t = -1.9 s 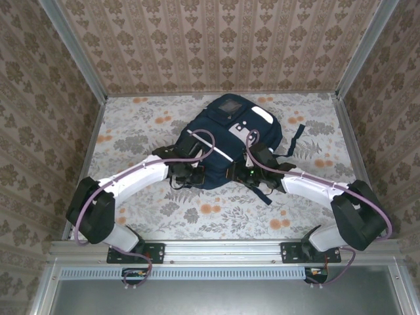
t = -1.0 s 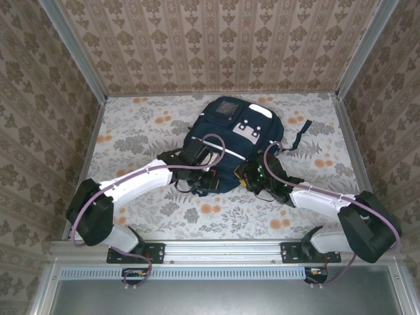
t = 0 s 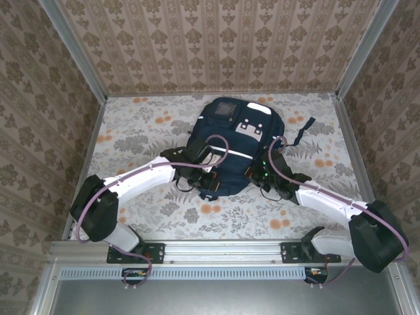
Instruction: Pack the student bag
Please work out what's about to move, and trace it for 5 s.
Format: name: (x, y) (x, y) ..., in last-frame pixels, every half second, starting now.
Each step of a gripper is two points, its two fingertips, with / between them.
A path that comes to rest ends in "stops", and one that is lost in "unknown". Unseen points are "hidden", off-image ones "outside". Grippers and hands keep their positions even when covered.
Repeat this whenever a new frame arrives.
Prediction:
navy blue backpack: (234, 144) (237, 146) (238, 142) (239, 141) (240, 141) (240, 141) (241, 140) stops
robot's left gripper: (215, 187)/(215, 187) (215, 188)/(215, 188) (226, 182)/(226, 182) (237, 183)/(237, 183) (238, 185)/(238, 185) (237, 185)/(237, 185) (233, 180)/(233, 180) (234, 175)/(234, 175) (233, 179)/(233, 179) (225, 177)/(225, 177) (227, 178)/(227, 178)
robot's right gripper: (248, 173)/(249, 173) (258, 172)/(258, 172) (264, 159)/(271, 164) (261, 168)/(267, 177) (251, 171)/(255, 178) (251, 172)/(252, 173) (257, 169)/(258, 170) (271, 165)/(271, 166) (271, 156)/(278, 165) (247, 167)/(253, 177) (243, 170)/(248, 181)

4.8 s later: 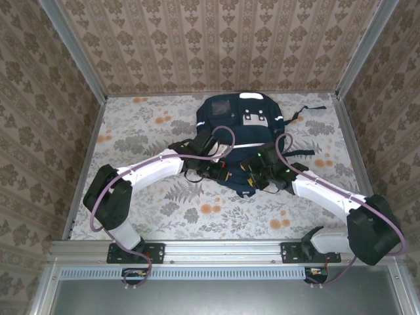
navy blue backpack: (242, 139) (243, 139) (245, 138) (248, 138) stops
robot's left gripper: (226, 177)/(226, 177) (227, 179)/(227, 179) (229, 175)/(229, 175) (222, 171)/(222, 171) (220, 172)/(220, 172) (220, 172)/(220, 172) (220, 172)/(220, 172) (214, 165)/(214, 165) (197, 159)/(197, 159) (209, 174)/(217, 174) (219, 170)/(227, 173)
robot's right gripper: (243, 167)/(248, 178) (247, 173)/(249, 176) (260, 170)/(260, 170) (272, 169)/(272, 169) (267, 160)/(274, 169) (248, 169)/(255, 179) (256, 172)/(256, 172) (261, 172)/(261, 172) (265, 171)/(265, 172) stops

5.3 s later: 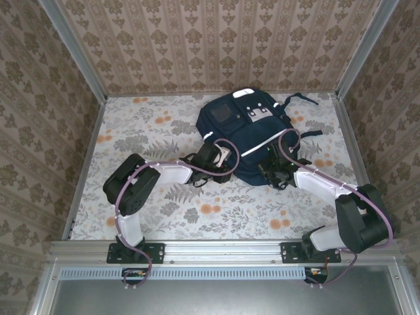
navy blue backpack: (250, 135) (249, 135) (251, 135) (251, 134) (250, 134) (250, 134) (249, 133) (249, 133) (249, 133) (250, 133) (239, 138)
robot's left gripper: (223, 171)/(229, 174) (218, 167)/(218, 167) (219, 168)/(225, 171) (223, 167)/(229, 170) (226, 167)/(227, 167) (223, 166)/(224, 166) (220, 165)/(220, 165) (215, 163)/(216, 163) (209, 159)/(212, 160) (189, 153)/(196, 154) (164, 133)/(187, 134)
robot's right gripper: (262, 170)/(263, 170) (263, 169)/(263, 169) (266, 169)/(266, 169) (265, 169)/(265, 169) (264, 168)/(264, 168) (265, 168)/(265, 168) (264, 168)/(264, 168) (261, 167)/(261, 168) (261, 167)/(261, 167) (264, 167)/(264, 167) (220, 173)/(220, 173)

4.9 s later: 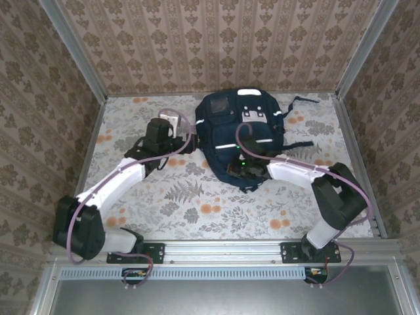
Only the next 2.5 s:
navy blue backpack: (241, 136) (231, 145) stops
robot's left gripper: (171, 136)/(194, 138) (143, 131)/(167, 131) (113, 156)/(136, 152) (127, 154)/(149, 154) (128, 149)/(151, 149) (128, 149)/(150, 149)
robot's right gripper: (230, 171)/(230, 171) (210, 175)/(230, 175) (268, 145)/(293, 142) (284, 140)/(308, 141) (285, 154)/(307, 156) (281, 143)/(303, 144)

